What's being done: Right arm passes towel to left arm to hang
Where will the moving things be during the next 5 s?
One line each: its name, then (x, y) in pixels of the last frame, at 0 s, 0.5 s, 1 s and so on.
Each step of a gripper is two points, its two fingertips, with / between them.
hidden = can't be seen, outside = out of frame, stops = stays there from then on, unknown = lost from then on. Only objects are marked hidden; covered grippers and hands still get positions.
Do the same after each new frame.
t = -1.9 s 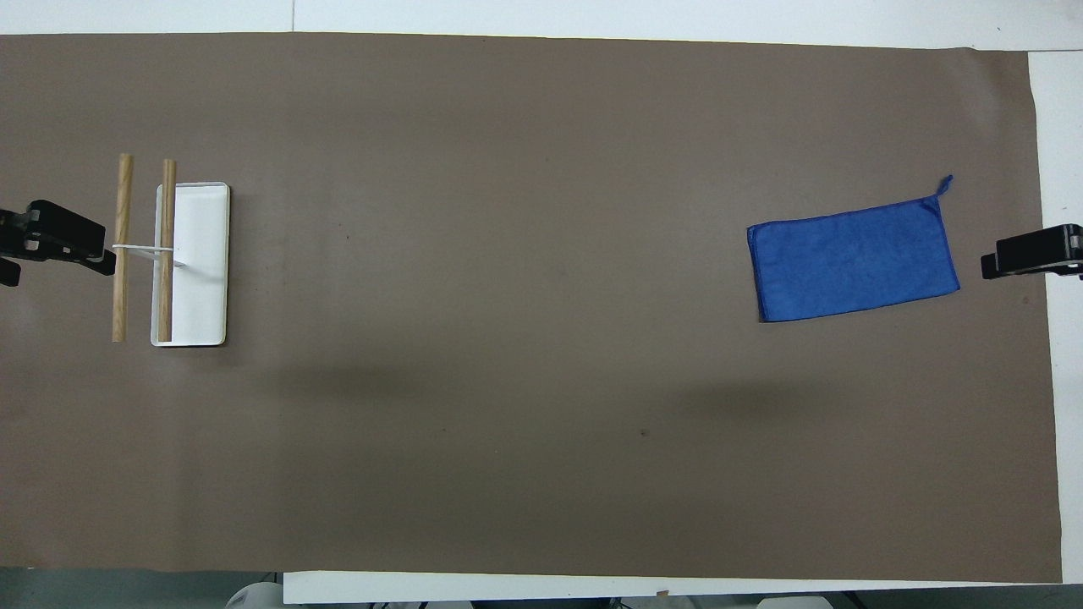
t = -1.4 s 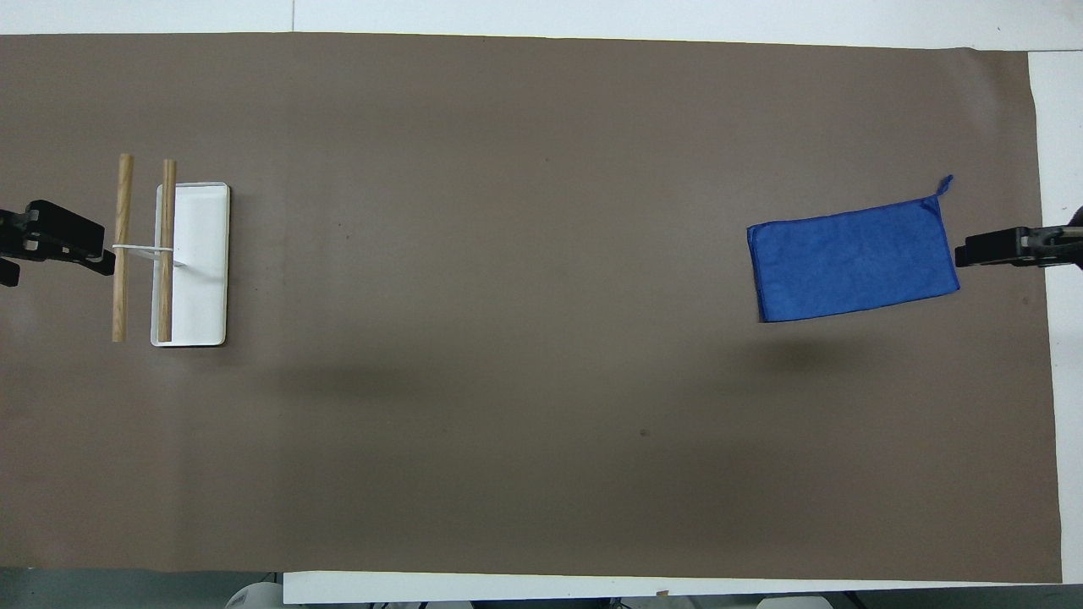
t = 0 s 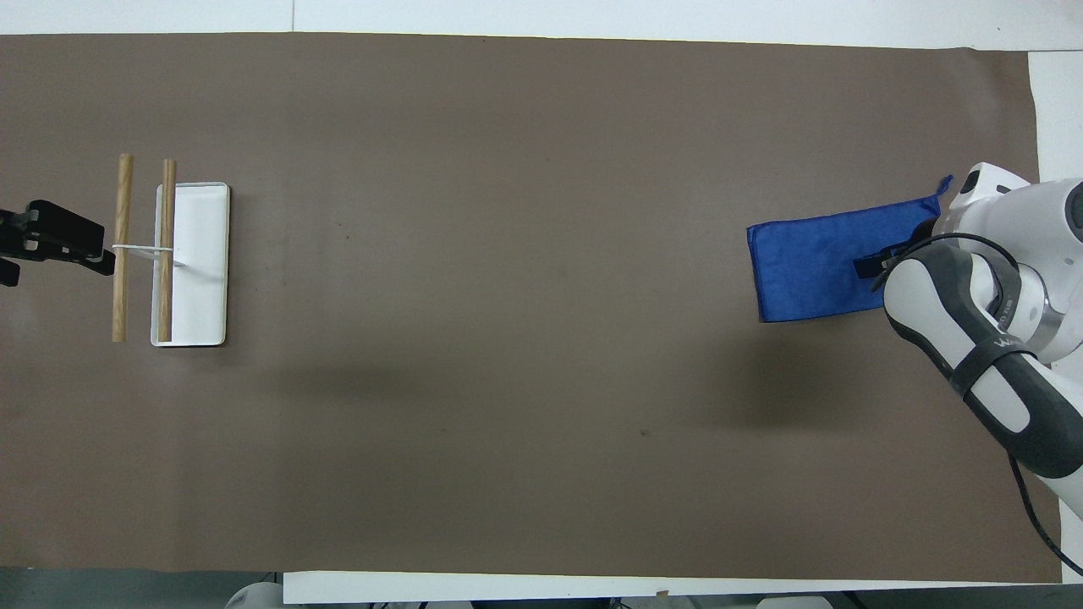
blue towel: (853, 259) (853, 259) (849, 262) (803, 268) (672, 289) (478, 281) (403, 273) (356, 269) (351, 274) stops
robot's left gripper: (103, 265)/(13, 276) (103, 265)/(13, 276) (103, 265)/(13, 276) (103, 265)/(13, 276) (103, 265)/(13, 276) (113, 259)/(25, 287) (200, 229)/(173, 306) (249, 209)/(258, 289) (305, 232)/(317, 307) (306, 223)/(321, 272) (317, 246)/(317, 248)
robot's right gripper: (907, 245)/(856, 264) (898, 252)/(855, 268) (878, 256)/(875, 257) (837, 262)/(834, 262) (677, 276)/(674, 274) (489, 258)/(488, 255) (383, 248)/(382, 244) (382, 245)/(381, 241) stops

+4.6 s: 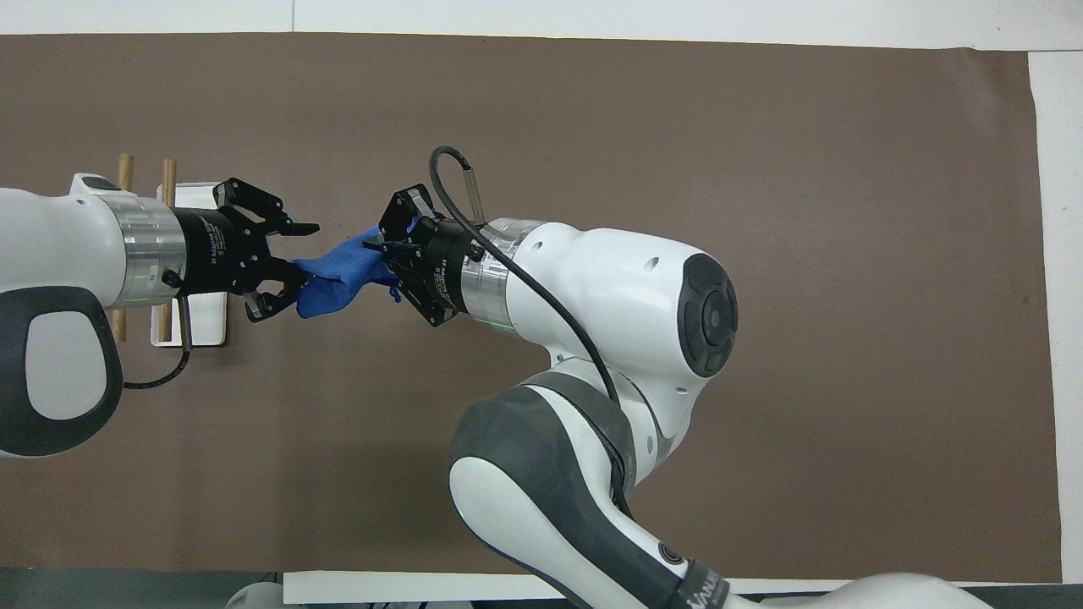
blue towel: (349, 274) (348, 272) (353, 275) (342, 268) (257, 245) (192, 238) (163, 231) (130, 224) (120, 225) (138, 232) (157, 233)
robot's left gripper: (308, 226)/(321, 268) (317, 246)/(317, 248) (316, 244)/(316, 246) (292, 228)/(292, 230) (210, 213)/(210, 215) (115, 204)/(115, 206) (81, 178)/(81, 180) (8, 171)/(8, 173) (5, 195)/(5, 197) (7, 219)/(6, 223) outside
robot's right gripper: (374, 246)/(373, 243) (374, 246)/(373, 243) (375, 249)/(372, 240) (395, 276)/(370, 206) (532, 252)/(478, 214) (793, 246)/(723, 241) (981, 246)/(902, 236) (1019, 240)/(939, 227) stops

